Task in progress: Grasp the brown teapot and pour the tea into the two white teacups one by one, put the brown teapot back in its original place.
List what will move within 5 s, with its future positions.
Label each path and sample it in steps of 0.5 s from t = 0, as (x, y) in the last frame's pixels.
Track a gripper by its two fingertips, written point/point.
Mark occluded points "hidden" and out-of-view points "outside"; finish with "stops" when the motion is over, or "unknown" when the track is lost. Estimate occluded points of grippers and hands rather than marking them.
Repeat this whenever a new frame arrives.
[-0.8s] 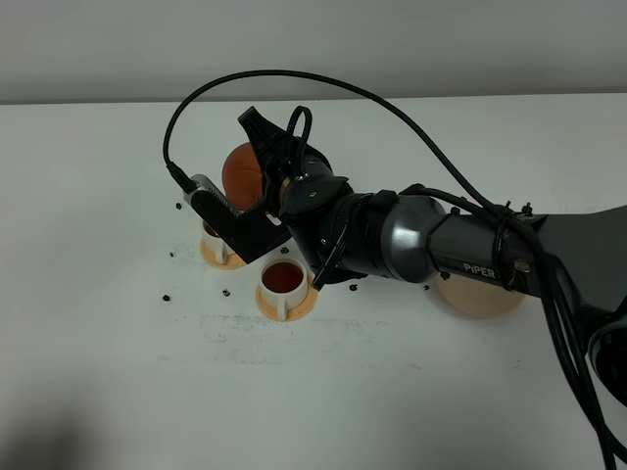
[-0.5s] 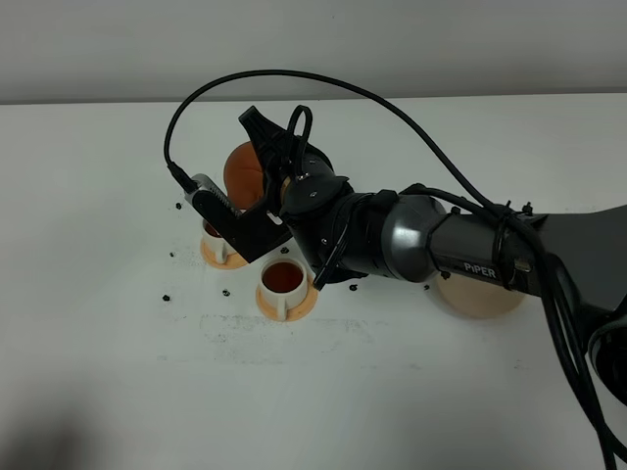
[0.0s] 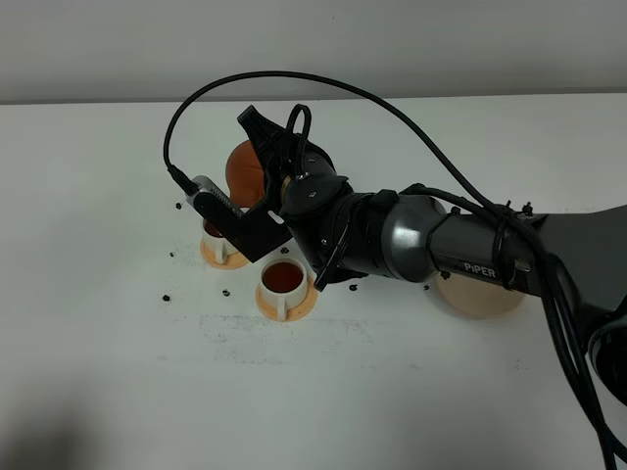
brown teapot: (259, 175) (262, 180) (264, 169) (282, 173) (298, 188) (307, 203) (347, 187) (450, 181) (488, 233) (493, 254) (491, 258)
black robot gripper: (293, 180)/(285, 167) (296, 185)/(289, 172) (299, 179)/(297, 165) (316, 186)/(319, 173) (330, 203)/(335, 191) (337, 218)/(343, 206) (378, 207)/(385, 195) (481, 210)/(491, 199) (510, 271)/(523, 261) (511, 293)/(525, 285) (507, 298)/(521, 290)

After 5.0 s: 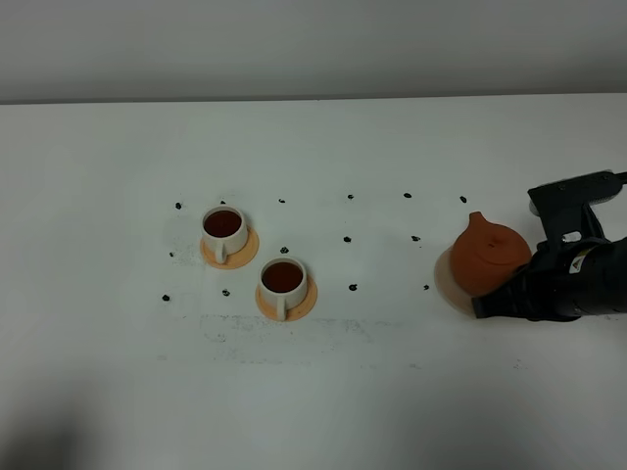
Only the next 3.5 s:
black robot gripper: (507, 298)/(521, 290) (502, 306)/(516, 299) (490, 289)/(504, 267) (492, 268)/(506, 240) outside outside outside outside

